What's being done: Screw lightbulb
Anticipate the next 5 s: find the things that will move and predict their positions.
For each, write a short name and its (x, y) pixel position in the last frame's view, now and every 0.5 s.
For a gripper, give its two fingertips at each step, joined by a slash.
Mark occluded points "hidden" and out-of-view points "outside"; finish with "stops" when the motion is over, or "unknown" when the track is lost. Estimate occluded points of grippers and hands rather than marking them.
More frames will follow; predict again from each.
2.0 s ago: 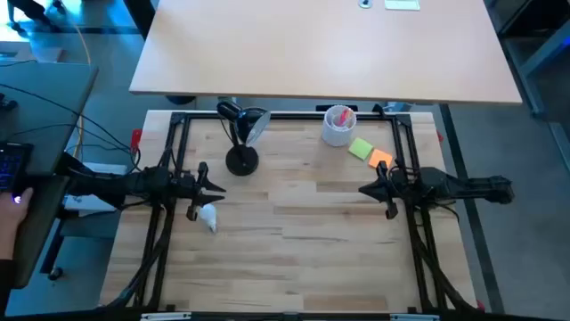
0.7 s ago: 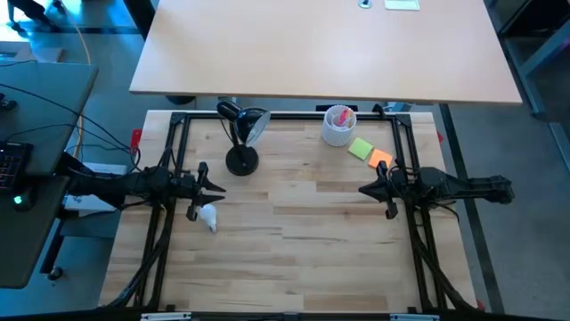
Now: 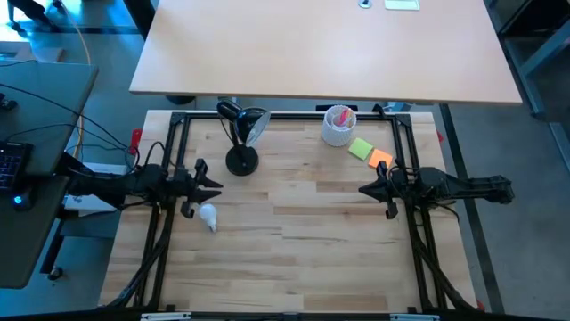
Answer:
white light bulb: (208, 217) (208, 217) (208, 217) (208, 217) (208, 217) (208, 207) (214, 198) (229, 203) (273, 232) (286, 238) (279, 233)
robot's left gripper: (223, 187)/(222, 192) (227, 191)/(227, 195) (219, 213)/(219, 213) (211, 246)/(212, 247) (208, 234)/(218, 242) (200, 211)/(214, 217) (206, 203)/(212, 207) (222, 207)/(226, 212) (274, 239)/(274, 245) (290, 235)/(287, 242) (280, 229)/(277, 236)
robot's right gripper: (358, 190)/(358, 190) (358, 190)/(358, 190) (358, 190)/(358, 190) (358, 190)/(358, 190) (358, 190)/(358, 190) (358, 190)/(358, 190) (358, 190)/(358, 190) (358, 190)/(358, 190) (358, 190)/(358, 190) (362, 184)/(362, 184) (382, 189)/(382, 189)

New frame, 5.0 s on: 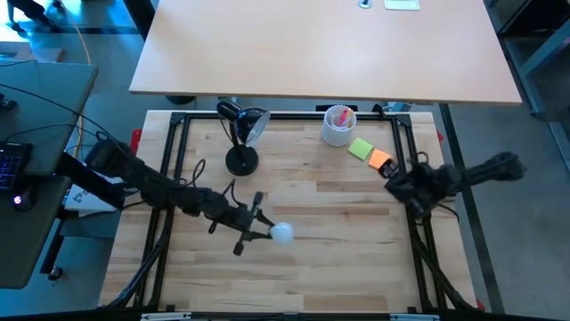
white light bulb: (279, 233) (273, 214) (273, 213) (273, 213) (273, 214) (276, 212) (291, 202) (306, 193) (302, 193) (301, 196) (302, 203)
robot's left gripper: (280, 229)/(277, 236) (272, 213)/(272, 220) (271, 215)/(270, 221) (270, 213)/(271, 219) (270, 213)/(271, 220) (270, 213)/(271, 220) (264, 211)/(265, 223) (239, 178)/(246, 188) (215, 142)/(226, 147) (229, 127)/(242, 133) (243, 122)/(245, 124)
robot's right gripper: (382, 189)/(382, 189) (315, 198)/(315, 198) (297, 214)/(297, 212) (290, 218)/(286, 196) (273, 222)/(270, 199) (274, 220)/(271, 202) (280, 213)/(279, 195) (304, 200)/(306, 184) (299, 202)/(304, 186) (300, 206)/(305, 189) (301, 211)/(305, 194)

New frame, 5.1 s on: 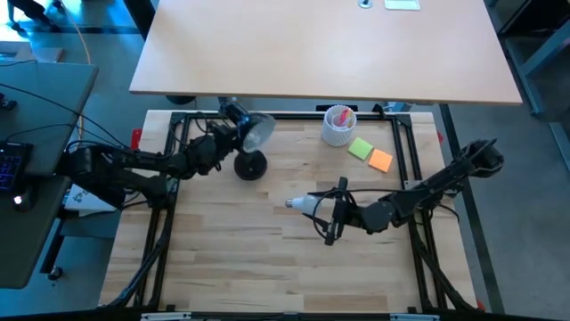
white light bulb: (303, 204) (310, 213) (302, 223) (300, 222) (299, 226) (297, 226) (293, 220) (287, 212) (275, 201) (268, 195) (265, 192)
black desk lamp: (249, 139) (259, 167) (261, 187) (259, 192) stops
robot's left gripper: (248, 125)/(250, 127) (264, 153)/(265, 154) (262, 174)/(263, 177) (254, 179)/(260, 191) (235, 177)/(240, 194) (230, 160)/(230, 180) (241, 158)/(235, 175) (247, 161)/(238, 179) (248, 156)/(240, 174) (249, 157)/(241, 174) (249, 162)/(241, 180)
robot's right gripper: (303, 213)/(308, 195) (309, 222)/(316, 203) (300, 234)/(307, 215) (298, 230)/(305, 211) (297, 235)/(303, 216) (295, 232)/(301, 213) (292, 230)/(298, 211) (285, 222)/(292, 204) (272, 205)/(283, 189) (260, 187)/(270, 174) (257, 185)/(268, 171)

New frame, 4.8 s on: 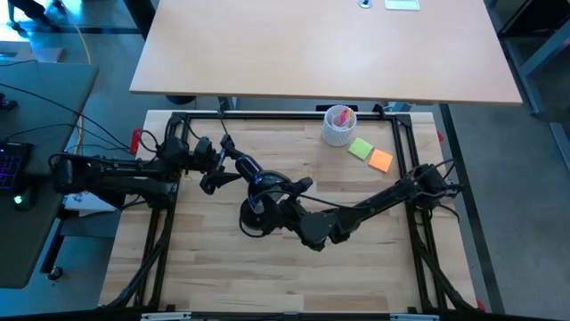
black desk lamp: (262, 193) (260, 196) (254, 200) (252, 203) stops
robot's left gripper: (249, 160)/(241, 177) (249, 167)/(240, 187) (247, 172)/(241, 194) stops
robot's right gripper: (259, 185)/(270, 172) (255, 186)/(268, 172) (253, 187)/(266, 176) (252, 182)/(261, 179) (252, 181)/(261, 182) (261, 184)/(273, 176) (281, 213)/(286, 194) (278, 206)/(275, 196) (267, 199)/(261, 193) (259, 195)/(257, 184) (251, 190)/(262, 174)

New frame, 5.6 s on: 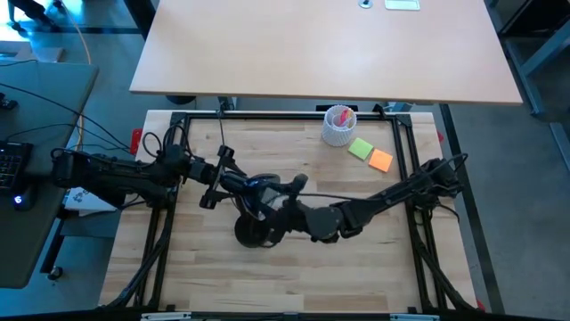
white light bulb: (255, 194) (256, 196) (257, 197) (257, 197) (258, 196) (258, 195) (258, 195) (256, 193) (259, 189) (250, 185) (245, 185)
black desk lamp: (251, 205) (252, 205) (253, 206) (253, 206) (254, 205) (254, 204) (254, 204) (252, 203) (255, 200) (247, 186) (243, 185)
robot's left gripper: (248, 178)/(241, 197) (249, 178)/(241, 197) (250, 178)/(241, 197) (250, 178)/(242, 196) (251, 177)/(243, 195) (251, 177)/(243, 195) (251, 177)/(244, 195) (251, 178)/(244, 195) (253, 178)/(248, 193) (247, 167)/(247, 180) (244, 172)/(245, 185)
robot's right gripper: (256, 200)/(263, 183) (270, 206)/(269, 194) (276, 211)/(272, 199) (282, 225)/(283, 208) (283, 214)/(292, 196) (277, 215)/(276, 207) (270, 196)/(267, 192) (263, 195)/(265, 179) (274, 209)/(281, 188) (310, 207)/(321, 191) (292, 231)/(295, 211)

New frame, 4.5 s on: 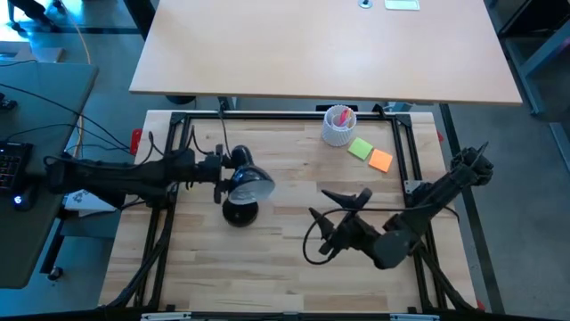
white light bulb: (250, 185) (245, 185) (245, 185) (245, 185) (247, 186) (248, 186) (254, 184) (260, 182) stops
black desk lamp: (247, 186) (243, 185) (243, 186) (243, 185) (245, 186) (245, 186) (250, 186) (255, 185) stops
robot's left gripper: (247, 167)/(247, 180) (244, 172)/(245, 185) (238, 179)/(242, 192) (232, 182)/(235, 194) (238, 185)/(240, 192) (243, 185)/(244, 189) (247, 181)/(249, 183) (248, 187)/(255, 201) (233, 173)/(240, 189) (232, 152)/(240, 169) (229, 146)/(239, 165)
robot's right gripper: (310, 207)/(321, 191) (292, 231)/(295, 211) (279, 225)/(282, 206) (268, 228)/(270, 209) (269, 226)/(271, 207) (271, 225)/(274, 207) (273, 225)/(277, 206) (271, 215)/(276, 196) (270, 187)/(279, 170) (264, 189)/(272, 172) (268, 188)/(270, 173)

